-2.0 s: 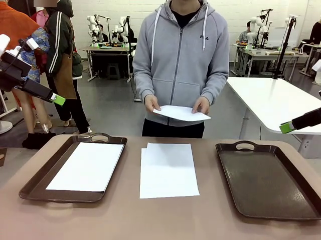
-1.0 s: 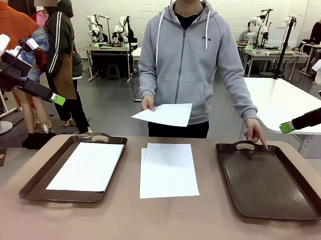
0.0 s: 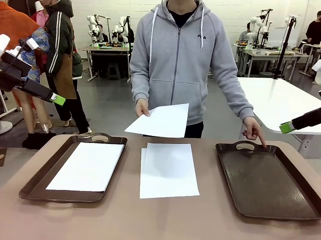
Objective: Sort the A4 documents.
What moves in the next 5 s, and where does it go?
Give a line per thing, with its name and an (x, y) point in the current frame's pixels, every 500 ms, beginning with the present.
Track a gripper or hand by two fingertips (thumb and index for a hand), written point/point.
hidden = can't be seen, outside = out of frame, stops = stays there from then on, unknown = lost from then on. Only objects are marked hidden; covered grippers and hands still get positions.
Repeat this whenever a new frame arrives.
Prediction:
white A4 sheet: (162, 121) (157, 124) (156, 125) (156, 124) (156, 124) (156, 124) (157, 122) stops
hand on the left: (149, 116)/(143, 118) (145, 118)/(139, 120) (143, 119)/(137, 121) (143, 119)/(137, 121) (143, 119)/(137, 121) (143, 119)/(137, 121) (144, 119)/(138, 121) (145, 117)/(139, 120) stops
hand on the right: (248, 137)/(266, 148) (245, 138)/(263, 147) (243, 139)/(260, 148) (243, 139)/(260, 148) stops
robot's right gripper: (299, 125)/(283, 129) (299, 125)/(283, 129) (293, 127)/(277, 130) (274, 123)/(261, 120) (245, 117)/(234, 111) (216, 126)/(207, 116) (194, 128)/(186, 117) (179, 128)/(172, 115) (175, 125)/(169, 111) (171, 124)/(166, 112) (170, 121)/(168, 116)

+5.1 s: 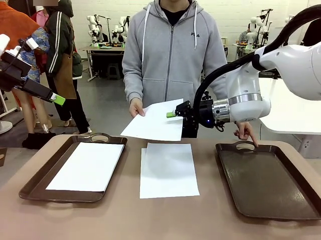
white A4 sheet: (157, 121) (158, 120) (157, 124) (161, 126) (166, 129) (166, 129) (169, 132) (180, 135) (218, 137) (244, 151) (248, 161)
hand on the left: (144, 116)/(138, 119) (145, 115)/(139, 118) (144, 114)/(139, 118) (143, 116)/(142, 121) (137, 130)/(134, 133) (135, 134)/(132, 136) stops
robot's right gripper: (170, 121)/(168, 117) (169, 119)/(169, 119) (169, 119)/(169, 119) (169, 119)/(169, 119) (168, 119)/(168, 119) (169, 119)/(169, 119) (169, 119)/(168, 119) (182, 123)/(182, 123) (223, 126)/(223, 126) (249, 137)/(249, 137) (251, 148)/(251, 148)

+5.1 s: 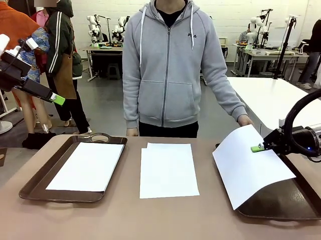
white A4 sheet: (248, 163) (256, 170) (263, 176) (262, 176) stops
hand on the right: (245, 134)/(261, 141) (245, 134)/(261, 141) (244, 134)/(260, 141) (245, 134)/(261, 143) (245, 134)/(261, 143) (245, 134)/(261, 143) (245, 134)/(261, 143) (223, 132)/(233, 138) (200, 133)/(204, 136) (196, 136)/(200, 139) (196, 135)/(200, 138)
robot's right gripper: (252, 151)/(252, 151) (262, 159)/(262, 159) (270, 168)/(270, 167) (269, 170)/(268, 169) (268, 170)/(268, 170) (271, 173)/(266, 168) (283, 173)/(270, 162) (293, 171)/(276, 159) stops

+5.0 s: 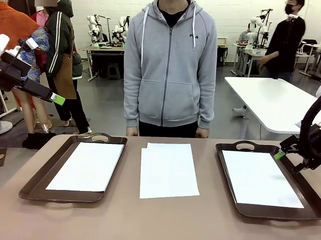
white A4 sheet: (170, 169) (170, 169) (170, 169) (170, 169) (170, 169) (170, 169) (170, 169) (170, 169) (170, 169) (166, 161) (163, 138)
hand on the left: (137, 134)/(133, 137) (137, 134)/(133, 136) (137, 134)/(133, 136) (138, 134)/(134, 137) (138, 134)/(134, 137) (138, 134)/(134, 137) (138, 134)/(134, 137) (140, 133)/(138, 136) (149, 137)/(144, 141) (154, 141)/(144, 142) (150, 125)/(144, 126)
hand on the right: (196, 135)/(200, 138) (196, 134)/(200, 138) (197, 134)/(201, 138) (197, 135)/(201, 138) (197, 135)/(201, 138) (197, 135)/(201, 138) (197, 136)/(201, 139) (198, 136)/(202, 139) (198, 136)/(202, 139) (195, 133)/(199, 136) (193, 120)/(195, 128)
robot's right gripper: (294, 171)/(276, 159) (302, 161)/(283, 153) (292, 135)/(274, 134) (293, 105)/(278, 108) (285, 101)/(272, 105) (290, 102)/(277, 104) stops

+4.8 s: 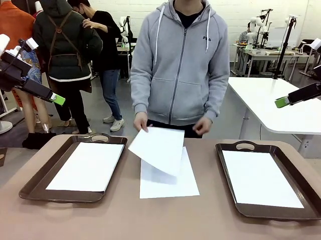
white A4 sheet: (160, 149) (168, 123) (171, 120) (173, 120) (173, 114) (165, 111) (160, 116) (160, 121) (161, 122) (162, 119) (162, 117)
hand on the left: (147, 131)/(141, 133) (154, 116)/(147, 117) (157, 114)/(151, 115) (159, 113)/(152, 115) (157, 112)/(151, 114) (154, 111)/(148, 113) (150, 113)/(144, 115) (148, 115)/(142, 117) (147, 116)/(141, 118) (148, 115)/(142, 117) (149, 113)/(142, 115)
hand on the right: (193, 128)/(197, 133) (192, 107)/(191, 120) (188, 115)/(194, 118) (190, 114)/(197, 117) (200, 111)/(209, 114) (238, 125)/(253, 134) (247, 143)/(264, 157) (245, 139)/(262, 152) (241, 134)/(257, 146) (239, 134)/(255, 144) (239, 134)/(254, 145)
robot's right gripper: (290, 102)/(277, 104) (290, 102)/(277, 104) (290, 102)/(277, 104) (290, 102)/(277, 104) (290, 102)/(277, 104) (290, 102)/(277, 104) (290, 102)/(277, 105) (290, 102)/(277, 105) (290, 102)/(277, 105) (270, 117)/(260, 112) (241, 115)/(238, 99)

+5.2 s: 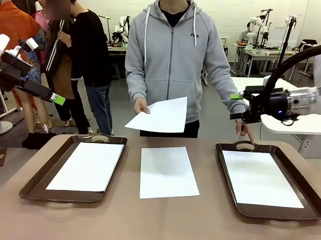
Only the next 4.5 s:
white A4 sheet: (161, 116) (162, 116) (163, 116) (163, 117) (164, 118) (164, 118) (165, 117) (166, 120) (168, 123) (170, 125)
hand on the left: (149, 113)/(142, 115) (149, 113)/(142, 115) (149, 113)/(143, 116) (150, 114)/(143, 117) (150, 115)/(143, 117) (150, 115)/(143, 117) (150, 114)/(144, 116) (150, 117)/(146, 120) (149, 120)/(147, 124) (147, 124)/(149, 128)
robot's right gripper: (231, 116)/(231, 98) (210, 122)/(208, 103) (195, 126)/(192, 107) (183, 126)/(181, 106) (177, 124)/(175, 106) (177, 121)/(176, 110) (177, 117)/(177, 115) (178, 117)/(178, 116) stops

